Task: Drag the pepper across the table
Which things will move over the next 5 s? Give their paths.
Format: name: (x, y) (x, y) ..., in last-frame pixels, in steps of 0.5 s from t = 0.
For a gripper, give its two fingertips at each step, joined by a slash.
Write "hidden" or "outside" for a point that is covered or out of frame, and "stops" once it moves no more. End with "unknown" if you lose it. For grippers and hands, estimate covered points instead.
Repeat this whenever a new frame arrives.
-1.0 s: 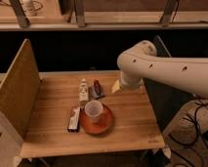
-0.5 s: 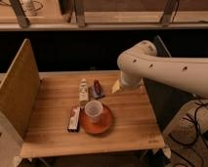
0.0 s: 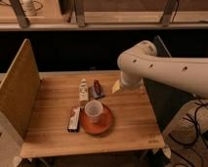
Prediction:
robot's right gripper: (115, 93)/(138, 91) (115, 93)/(138, 91) (114, 92)/(137, 89) (103, 79)/(123, 68) (102, 78)/(121, 66) (113, 72)/(135, 65) (111, 78)/(131, 80) (101, 84)/(119, 85) (97, 85)/(115, 86) (93, 83)/(109, 80) (89, 86)/(105, 82)

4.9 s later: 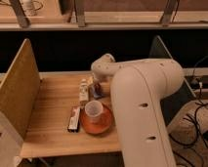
red pepper: (97, 87) (97, 87) (97, 87) (97, 87) (98, 87) (101, 87) (107, 89) (115, 91) (124, 92) (127, 92) (126, 92)
robot's right gripper: (89, 86)/(105, 82) (91, 85)/(107, 83) (90, 87)/(105, 84) (91, 87)/(103, 85) (96, 86)/(98, 86) (98, 84)/(99, 84) (105, 85)/(106, 85) (114, 88)/(115, 88) (124, 89)/(125, 89) (126, 89)/(128, 89) (122, 88)/(132, 91)

